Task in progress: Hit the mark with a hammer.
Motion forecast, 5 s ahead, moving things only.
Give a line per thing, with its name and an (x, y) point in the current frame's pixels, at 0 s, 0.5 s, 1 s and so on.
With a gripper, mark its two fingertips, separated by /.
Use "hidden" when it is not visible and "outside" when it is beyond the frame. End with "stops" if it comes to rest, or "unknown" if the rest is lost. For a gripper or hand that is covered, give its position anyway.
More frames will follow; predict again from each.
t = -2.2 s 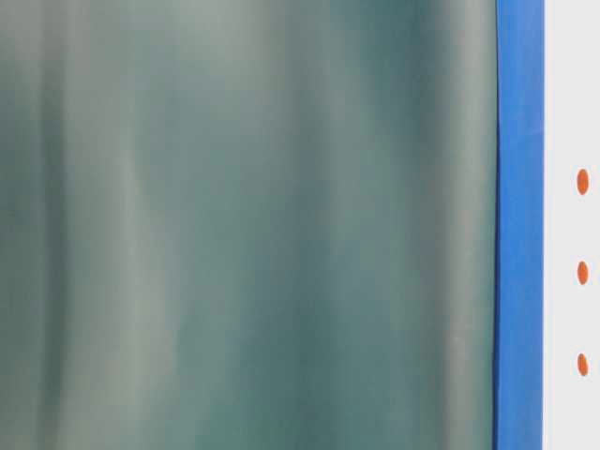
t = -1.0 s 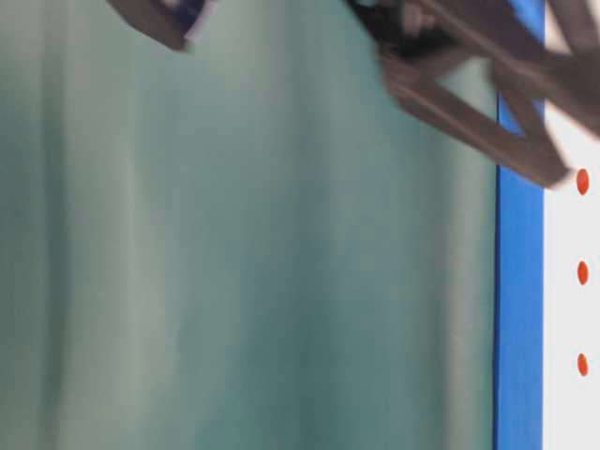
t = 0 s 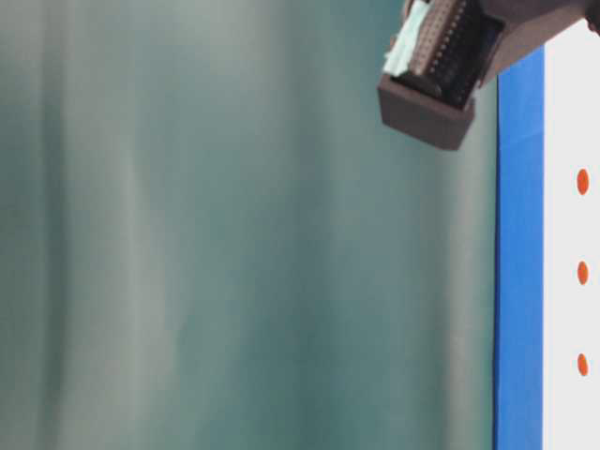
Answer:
wooden mallet: hidden hidden hidden hidden (403, 324) (388, 305) (320, 329) (308, 342) stops
robot's left gripper: outside outside outside outside outside outside outside outside outside outside (245, 434)/outside
robot's right gripper: outside outside outside (487, 228)/(486, 230) (399, 238)/(398, 236) (393, 233)/(389, 231) (319, 267)/(305, 267) (324, 272)/(308, 273) stops

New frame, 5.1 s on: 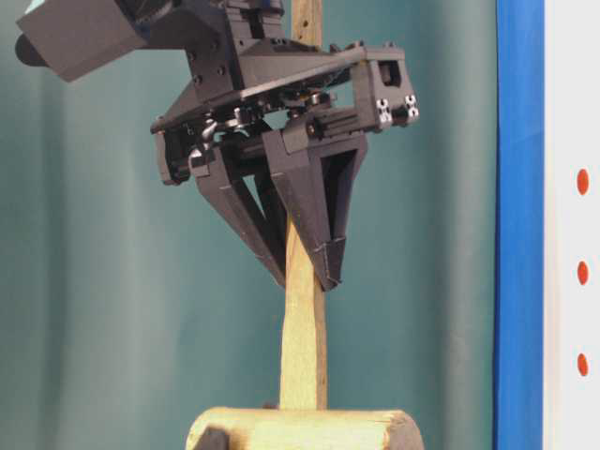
wooden mallet: (305, 341) (308, 341) (316, 344) (341, 353) (388, 363) (402, 367) (403, 368) (404, 368) (414, 367) (449, 363) (471, 334)
robot's left gripper: (247, 415)/outside (240, 398)/(197, 411) (246, 399)/(203, 413) (254, 401)/(213, 414) (290, 407)/(279, 424) (299, 412)/(301, 435) (299, 412)/(301, 435) (296, 413)/(299, 436) (295, 411)/(297, 438) (272, 408)/outside outside
robot's right gripper: (320, 273)/(305, 274) (321, 273)/(306, 273) (330, 274)/(315, 275) (387, 267)/(302, 273) (388, 253)/(335, 246) (405, 251)/(366, 240) (468, 277)/(424, 260) (456, 269)/(451, 268) (456, 269)/(451, 267) (463, 267)/(459, 266) (484, 221)/(481, 220)

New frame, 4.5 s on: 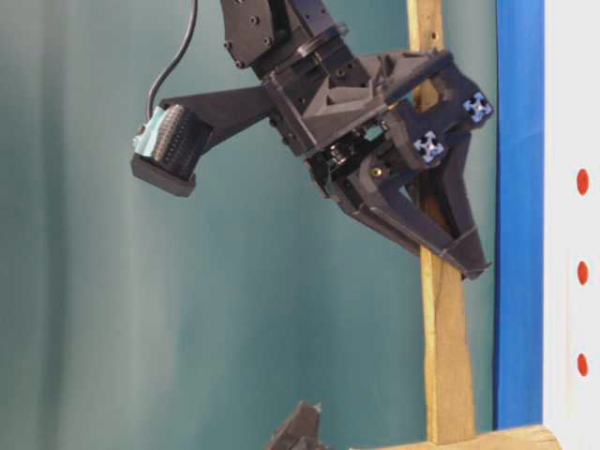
wooden mallet: (449, 364) (471, 334) (462, 326) (452, 317) (462, 305) (484, 291) (385, 265) (387, 227) (446, 206) (458, 184) (376, 153)
robot's left gripper: (272, 408)/outside outside outside outside outside outside stops
robot's right gripper: (463, 267)/(459, 266) (485, 222)/(481, 220) (483, 219)/(480, 217) (460, 217)/(457, 215) (482, 206)/(479, 204) (525, 186)/(522, 184) (396, 162)/(395, 160) (411, 132)/(409, 131) (424, 100)/(422, 99) (526, 86)/(523, 85) (387, 18)/(386, 18)

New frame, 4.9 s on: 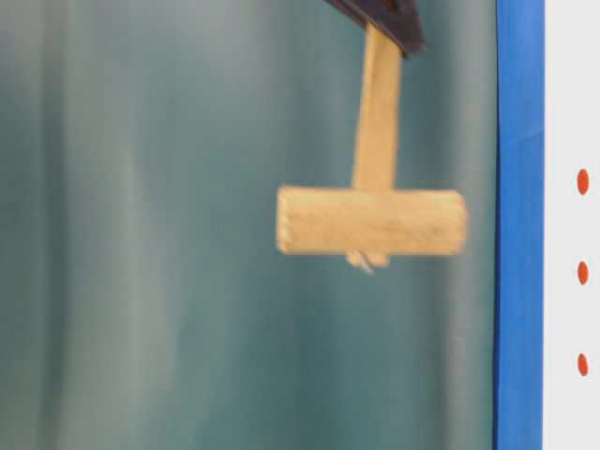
wooden mallet: (375, 156) (380, 144) (384, 133) (389, 122) (385, 190) (380, 260) (377, 293) (373, 302) stops
robot's left gripper: outside outside outside outside outside outside outside outside (280, 431)/outside (287, 359)/(289, 375) (290, 363)/(292, 372)
robot's right gripper: (409, 44)/(408, 44) (395, 6)/(395, 7) outside outside (376, 3)/(376, 4) (398, 108)/(397, 107) (398, 203)/(397, 201) stops

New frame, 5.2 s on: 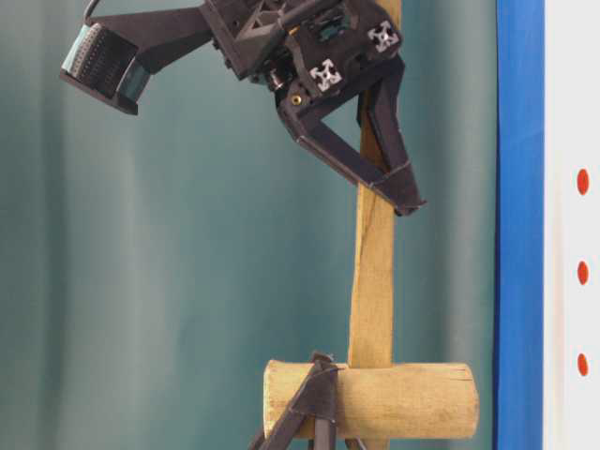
wooden mallet: (373, 306) (388, 313) (421, 317) (411, 324) (407, 327) (407, 329) (408, 330) (448, 313) (469, 282) (481, 280) (555, 333)
robot's left gripper: (290, 363)/(291, 373) (297, 364)/(298, 374) (318, 369)/(311, 377) (355, 381)/(304, 370) (358, 385)/(298, 370) (366, 387)/(308, 371) (361, 390)/(299, 373) (377, 419)/(268, 388) outside outside outside
robot's right gripper: (402, 202)/(400, 200) (401, 204)/(396, 199) (405, 211)/(392, 195) (403, 214)/(386, 201) (438, 222)/(410, 211) (445, 217)/(439, 217) (442, 219)/(437, 219) (452, 197)/(447, 197) (454, 135)/(449, 137) (455, 128)/(451, 130) (550, 130)/(544, 132)

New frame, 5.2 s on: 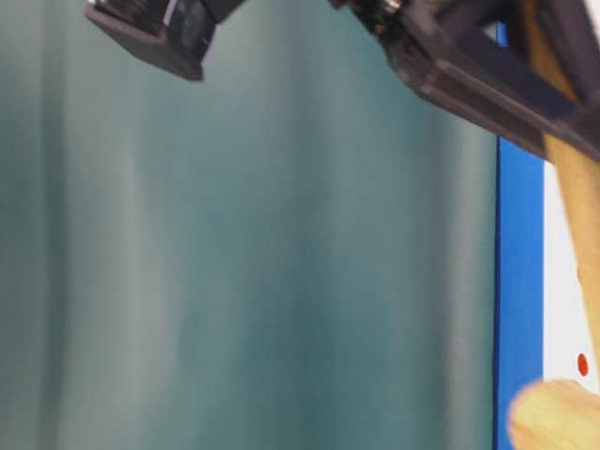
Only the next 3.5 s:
robot's right gripper: outside/(598, 157) outside outside outside outside outside (585, 183)/(537, 179) (454, 203)/(437, 182)

